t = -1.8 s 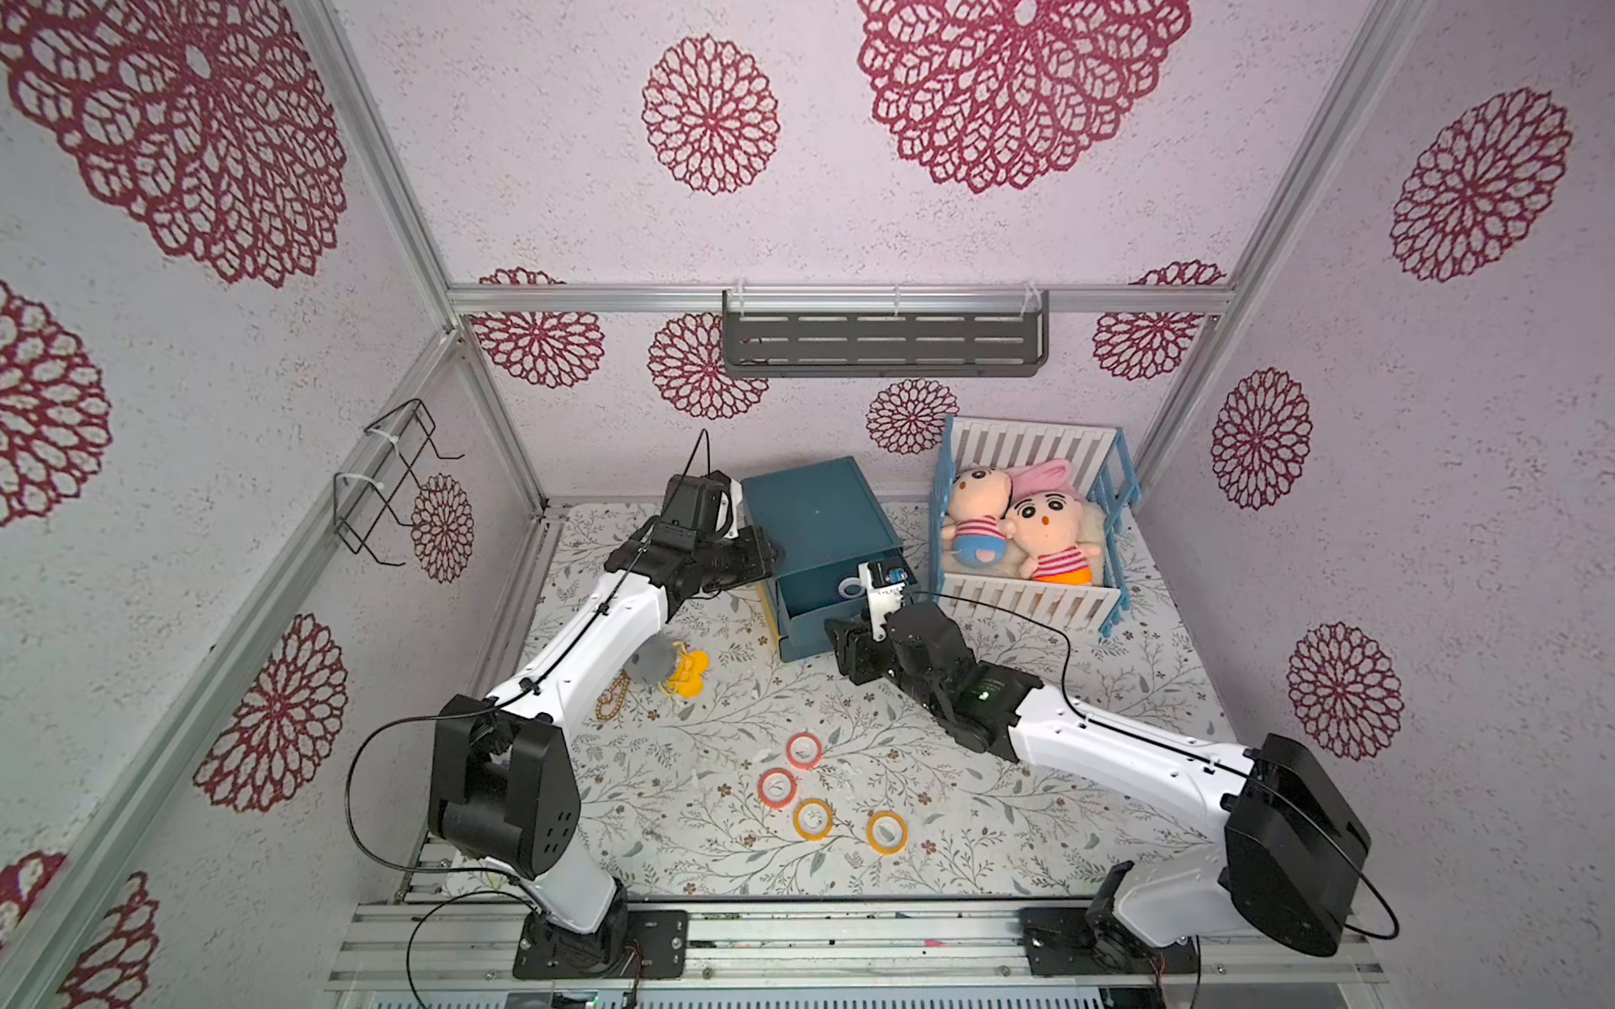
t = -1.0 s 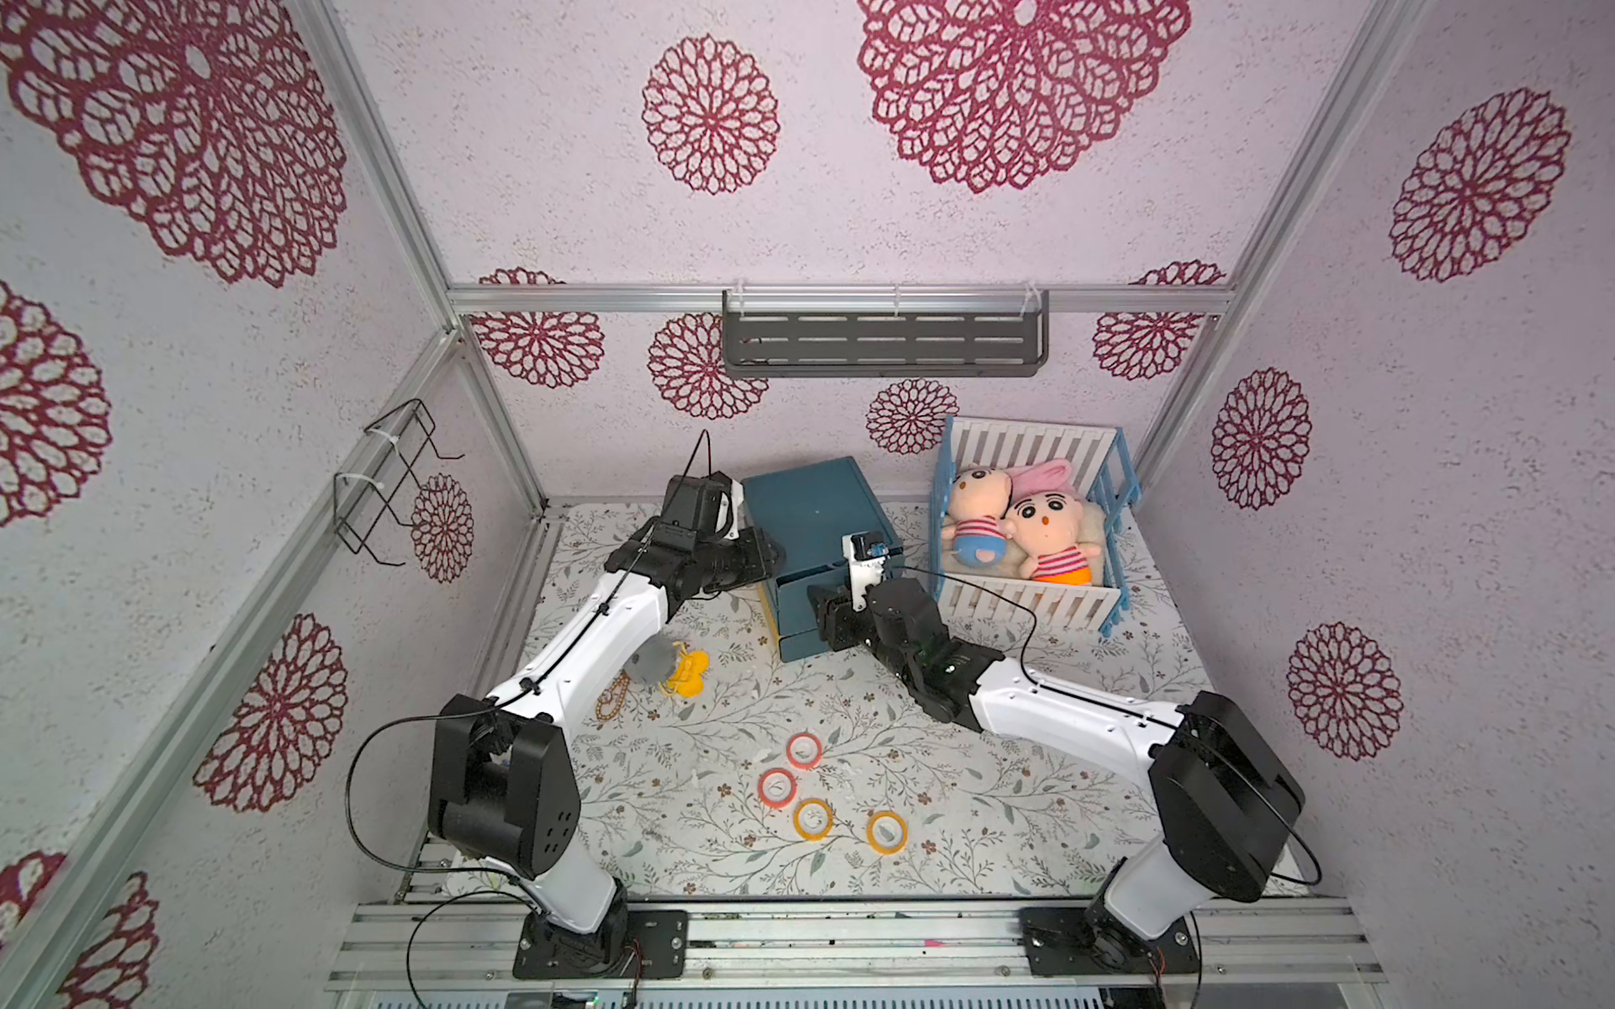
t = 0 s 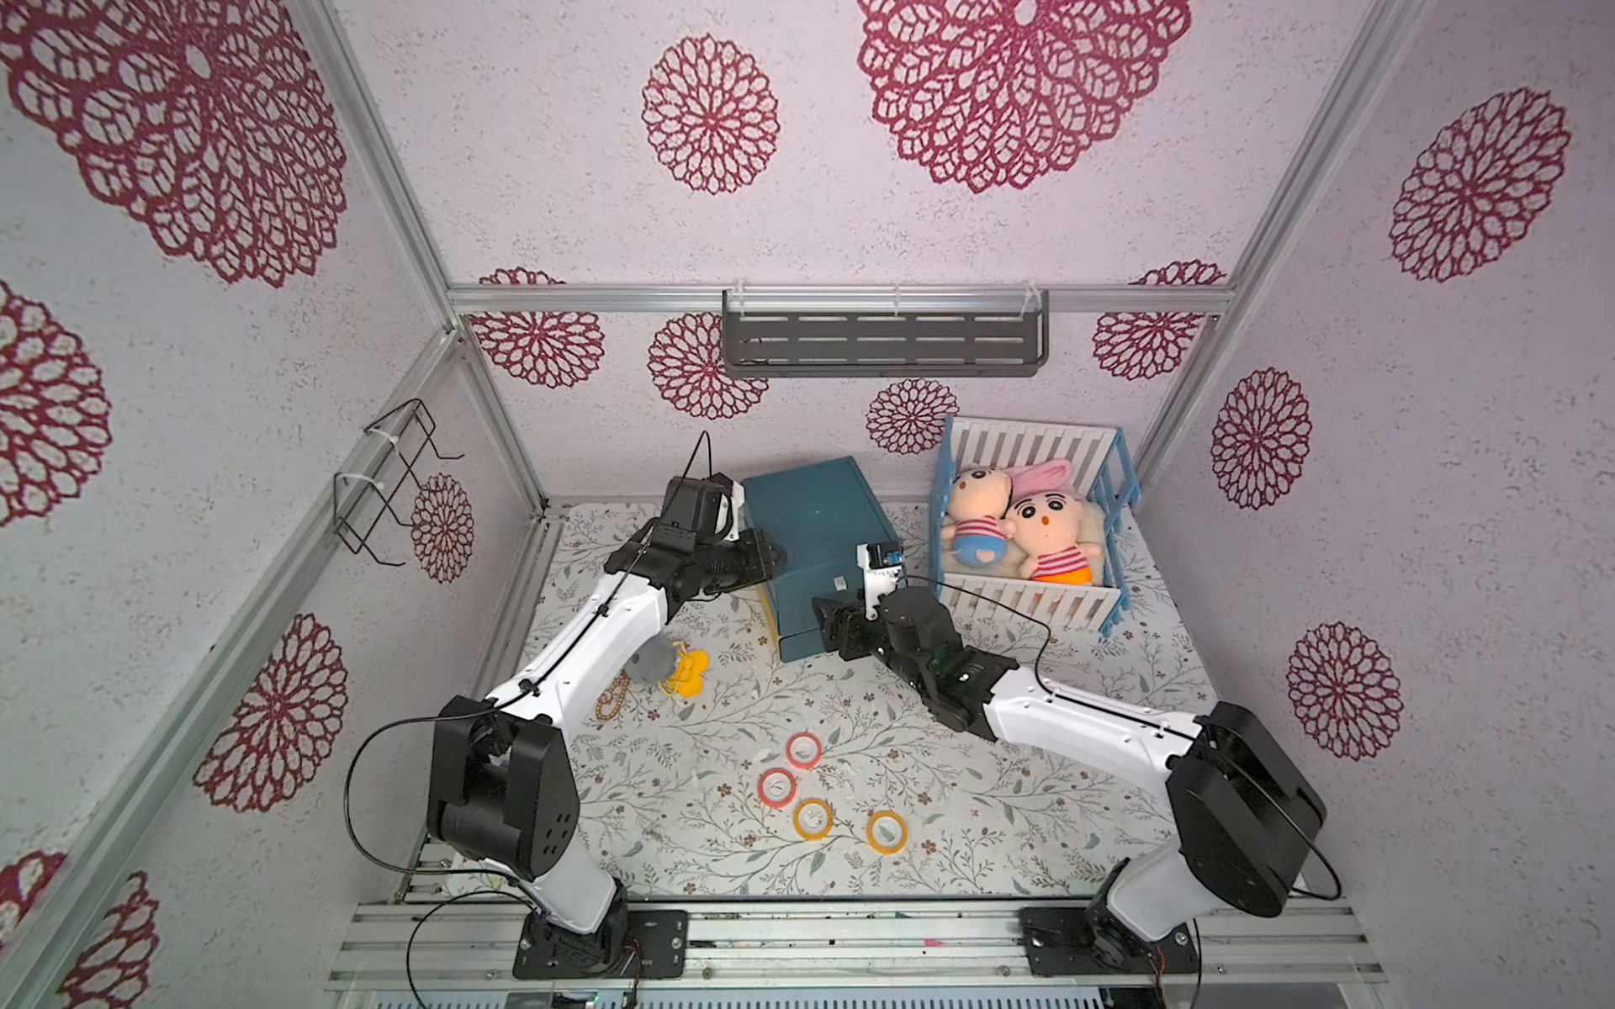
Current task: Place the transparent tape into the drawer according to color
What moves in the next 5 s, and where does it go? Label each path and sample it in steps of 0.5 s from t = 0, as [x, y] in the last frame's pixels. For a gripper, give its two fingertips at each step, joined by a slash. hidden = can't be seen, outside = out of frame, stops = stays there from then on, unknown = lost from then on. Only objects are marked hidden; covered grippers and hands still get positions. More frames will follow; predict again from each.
robot's right gripper: [814, 602]/[859, 593] [835, 631]/[867, 639] [836, 618]/[855, 632] [837, 617]/[849, 631] [840, 613]/[850, 626] [835, 605]/[840, 613] [840, 612]/[841, 614] [852, 646]/[853, 647] [854, 661]/[855, 663] [846, 652]/[863, 669] [845, 659]/[875, 679]

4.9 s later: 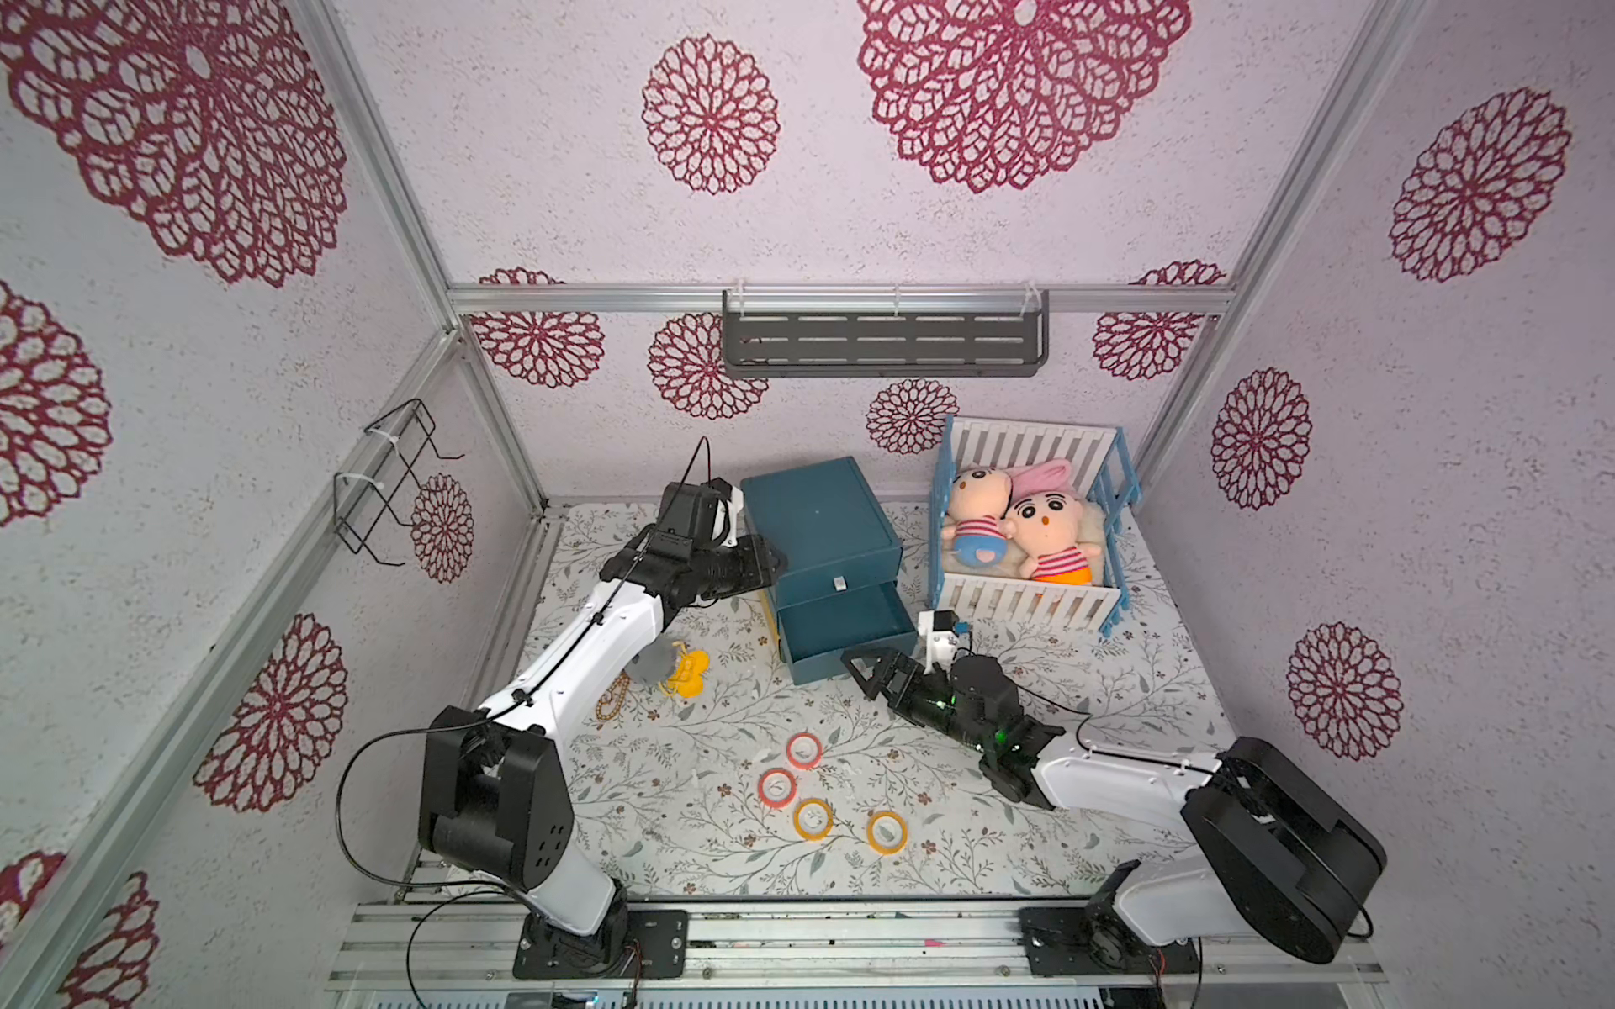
yellow tape ring: [886, 830] [886, 830] [886, 830] [886, 830] [886, 830] [886, 830] [884, 832] [883, 835] [881, 829] [883, 802] [891, 724]
robot's left gripper: [761, 569]/[787, 562] [753, 572]/[789, 562] [734, 587]/[788, 571] [718, 630]/[772, 614] [707, 664]/[761, 645] [700, 687]/[755, 665] stops
robot's right gripper: [844, 656]/[873, 676] [853, 676]/[889, 691] [859, 696]/[905, 701] [867, 737]/[921, 729] [875, 805]/[927, 784] [886, 830]/[925, 809] [889, 836]/[916, 819] [890, 834]/[902, 827] [891, 830]/[901, 824] [895, 797]/[906, 792] [901, 721]/[912, 718]

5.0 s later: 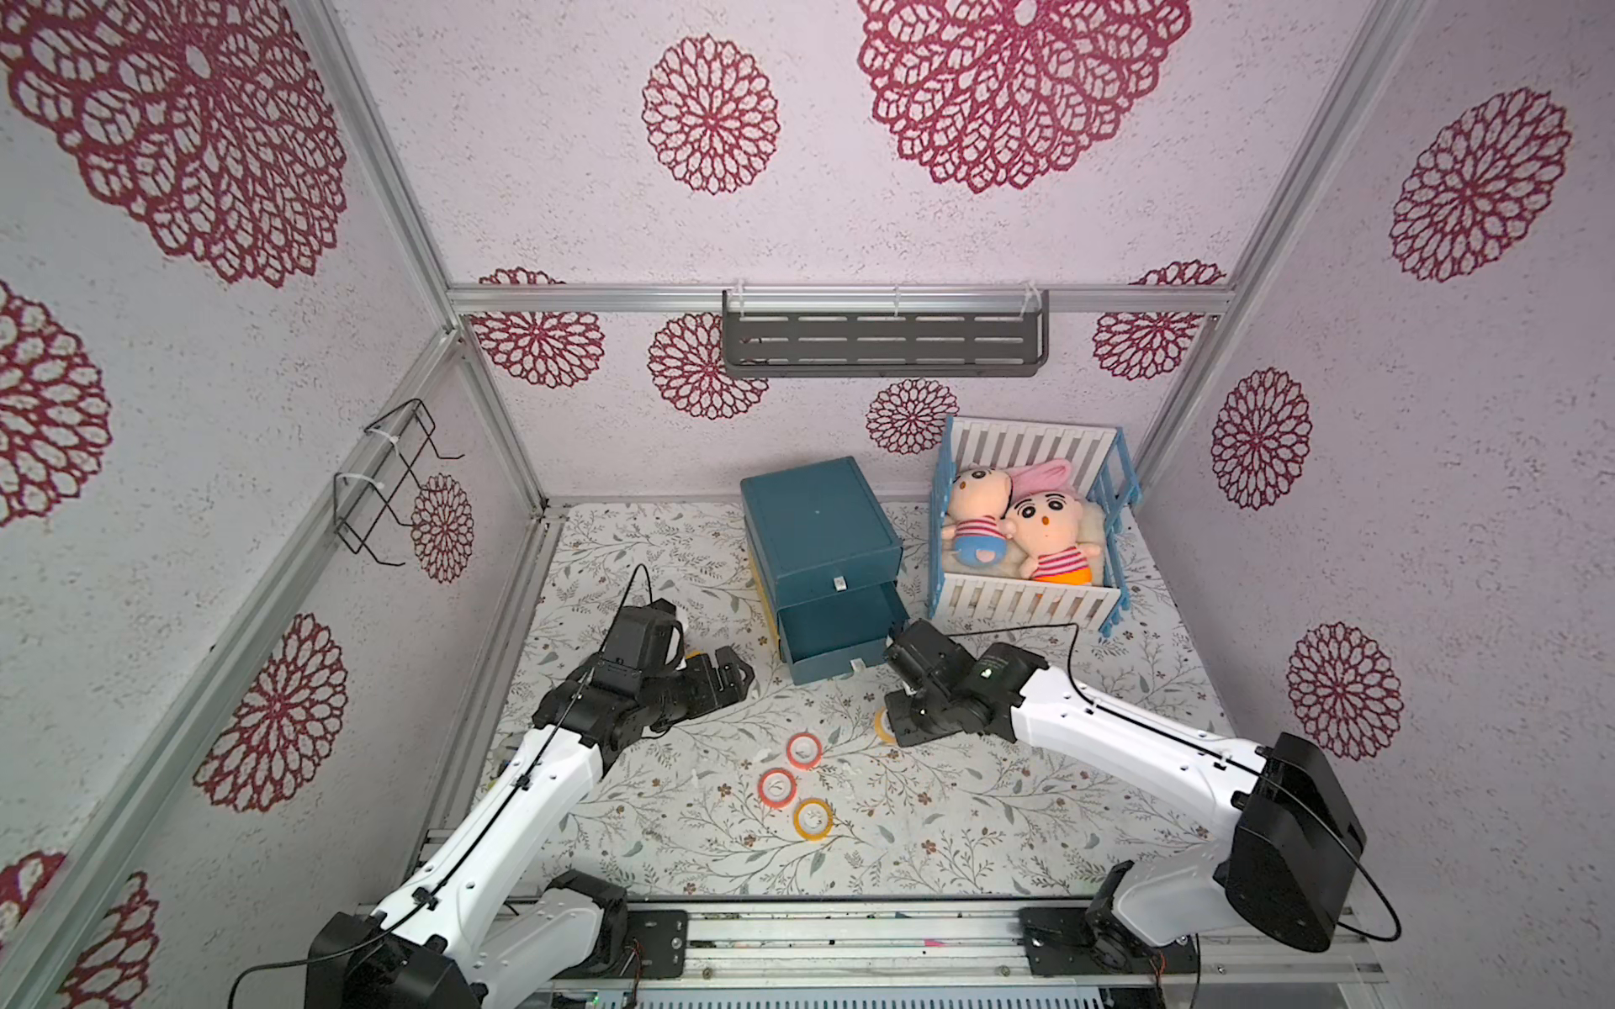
yellow tape ring: [891, 724] [881, 650] [875, 610] [874, 623] stops
robot's left gripper: [699, 697]/[753, 675] [709, 717]/[764, 695] [720, 743]/[776, 724] [743, 774]/[804, 764] [771, 792]/[837, 800] [801, 804]/[854, 820] [812, 820]/[857, 836] [813, 826]/[853, 840] [824, 830]/[844, 837] stops
robot's right gripper: [901, 721]/[912, 718] [896, 620]/[907, 619] [885, 605]/[896, 603] [862, 607]/[909, 599] [883, 625]/[932, 618] [919, 650]/[967, 648] [915, 670]/[959, 668] [920, 674]/[962, 674] [922, 673]/[963, 673] [920, 689]/[962, 690] [915, 690]/[963, 690]

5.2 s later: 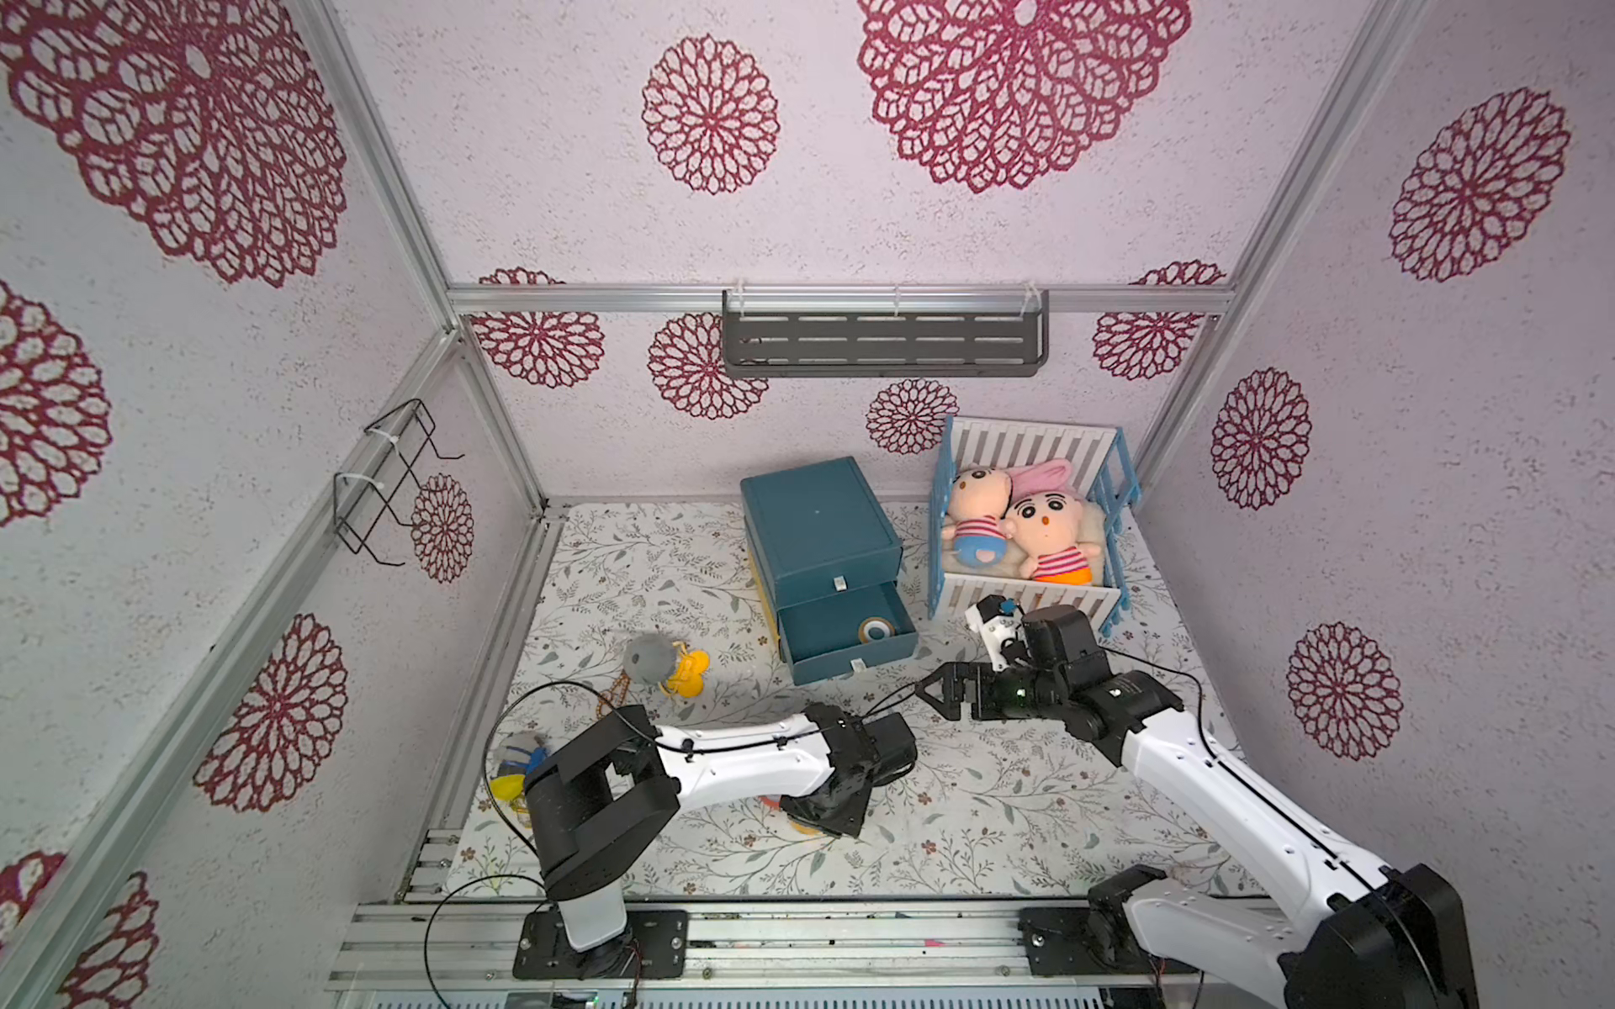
yellow tape ring: [807, 815] hidden hidden hidden hidden hidden [828, 648] stops
robot's left gripper: [815, 816]/[828, 820] [810, 753]/[823, 757] [829, 661]/[842, 664] [823, 613]/[835, 615] [821, 620]/[849, 626] [799, 614]/[865, 627] [778, 584]/[848, 592] [728, 561]/[792, 558] [740, 545]/[785, 540] [749, 550]/[781, 546] [755, 552]/[782, 549]
robot's right gripper: [917, 689]/[965, 690] [928, 684]/[977, 688] [932, 687]/[980, 691] [935, 685]/[982, 690] [935, 684]/[982, 689] [935, 685]/[982, 689] [911, 694]/[962, 690] [892, 695]/[944, 687] [889, 695]/[941, 687] [884, 694]/[937, 686] [870, 685]/[914, 677]

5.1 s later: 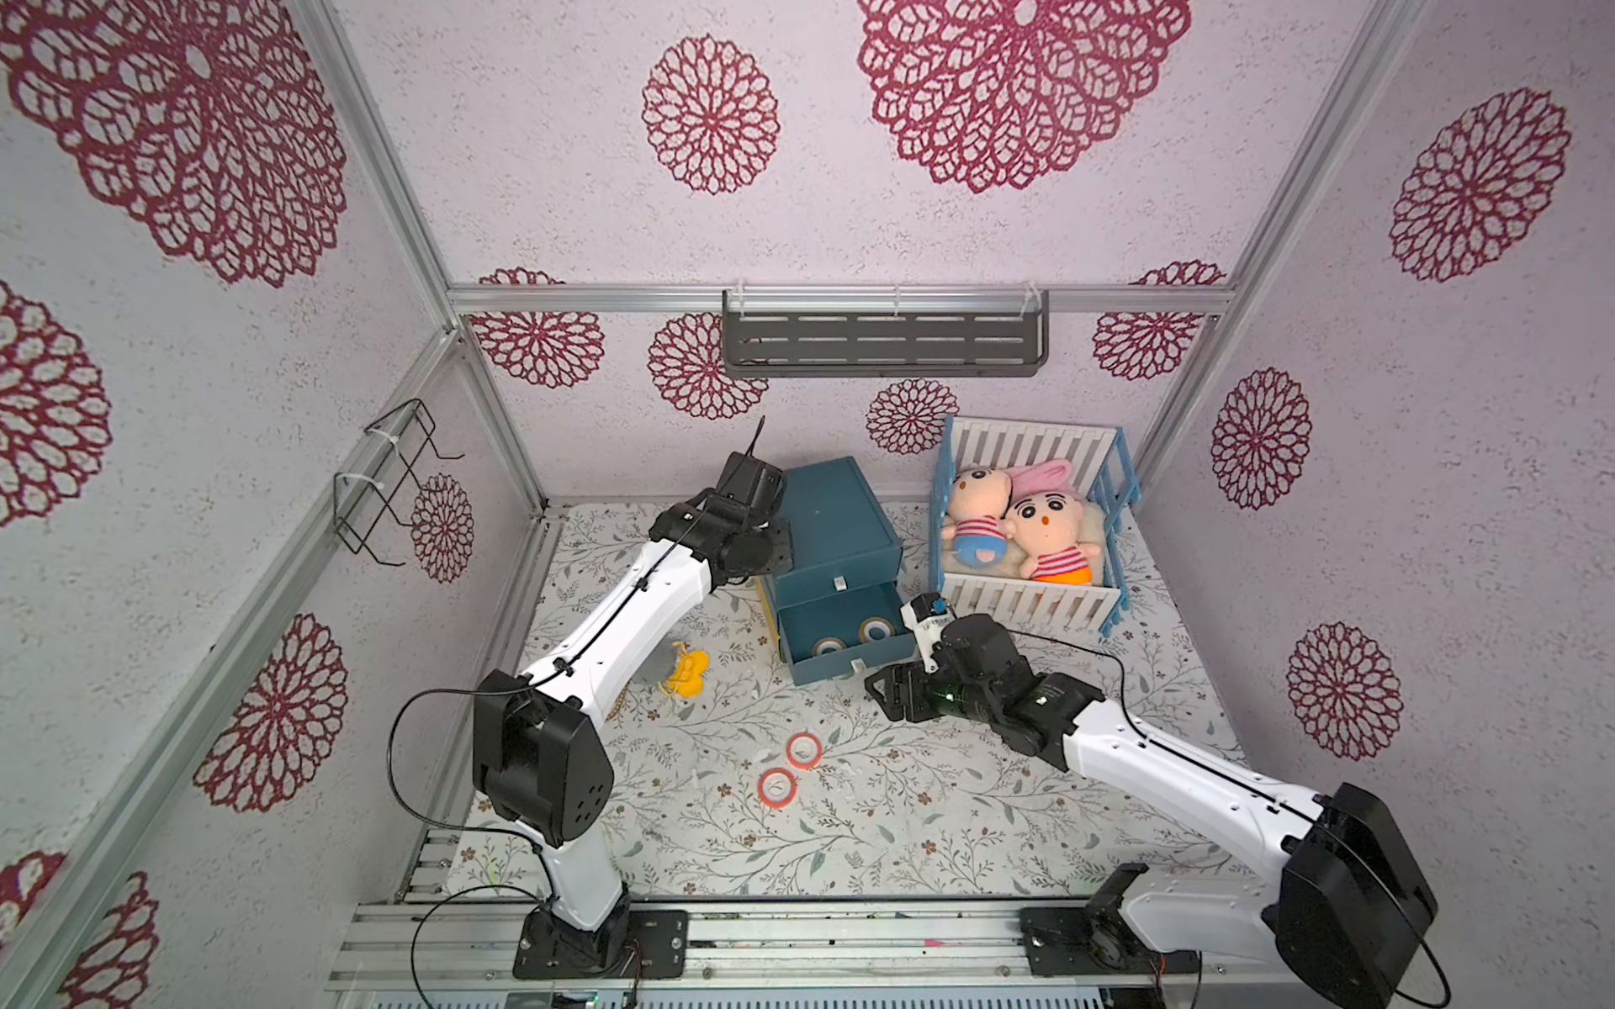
robot's right gripper: [865, 685]/[907, 677] [845, 676]/[880, 667] [839, 677]/[875, 669] [836, 673]/[873, 665] [828, 650]/[867, 641] [822, 632]/[860, 623] [815, 619]/[852, 610] [812, 613]/[849, 604] [802, 616]/[857, 602] [819, 633]/[875, 624] [849, 657]/[891, 669]

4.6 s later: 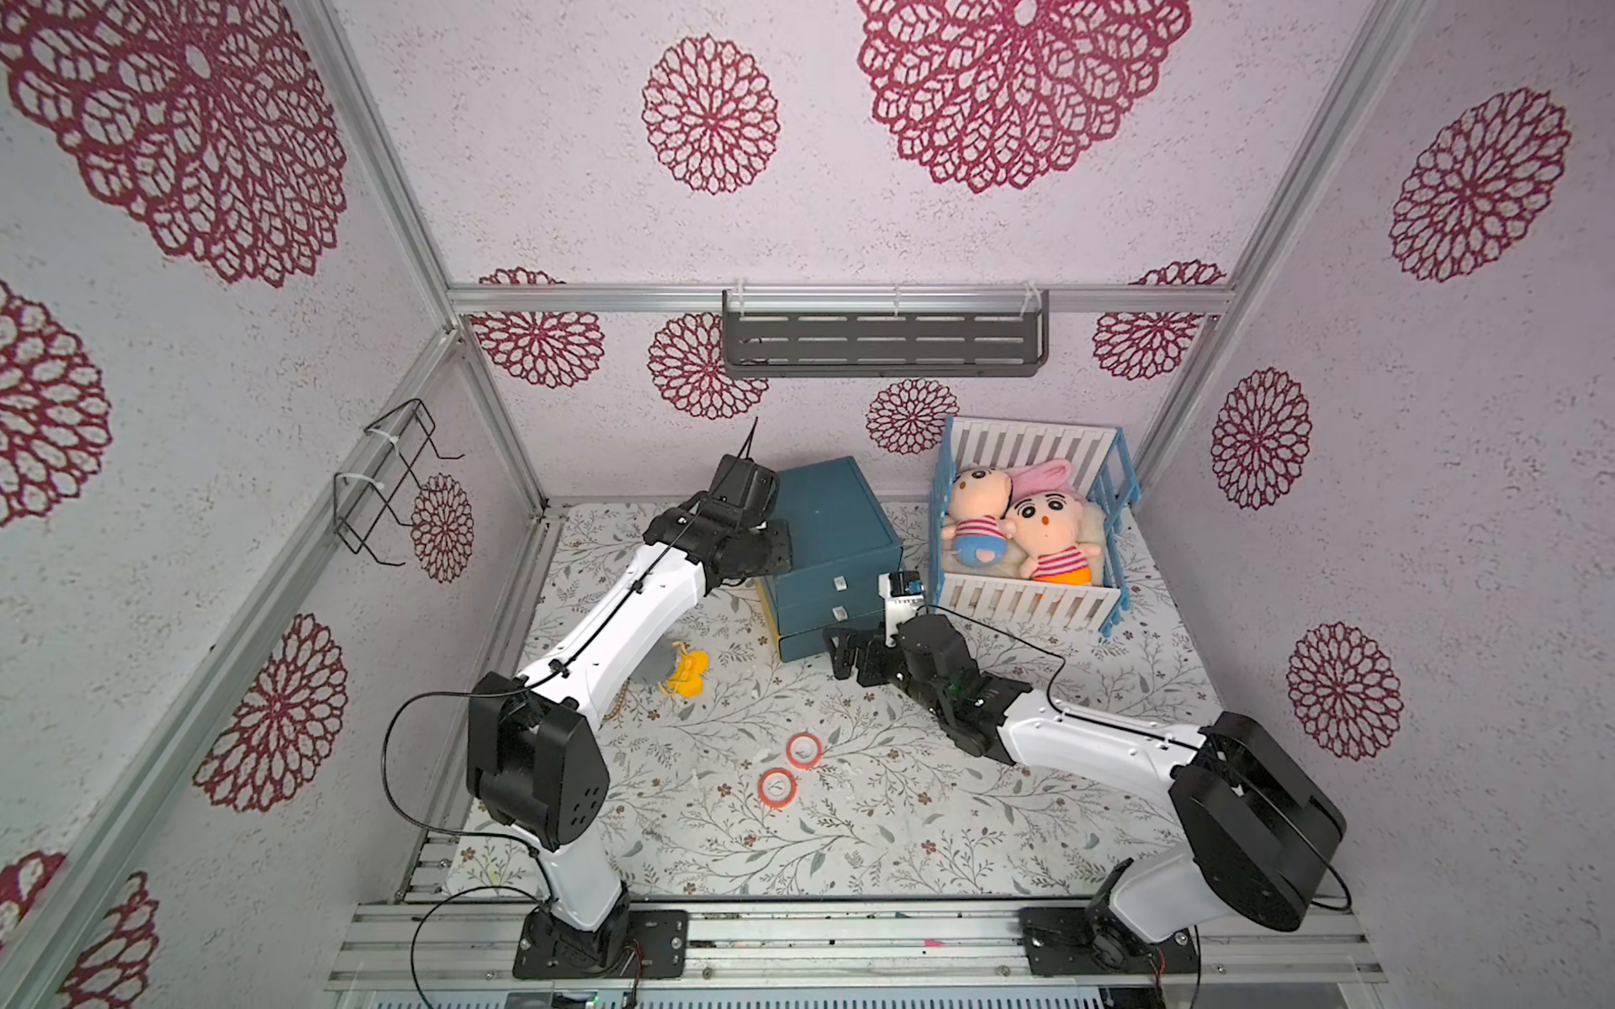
robot's right gripper: [825, 632]/[880, 627] [848, 654]/[885, 669] [838, 647]/[860, 667] [837, 644]/[851, 664] [836, 641]/[847, 658] [833, 633]/[841, 648] [838, 638]/[840, 641] [844, 650]/[845, 652] [859, 686]/[860, 688] [861, 700]/[862, 702] [852, 677]/[873, 703]

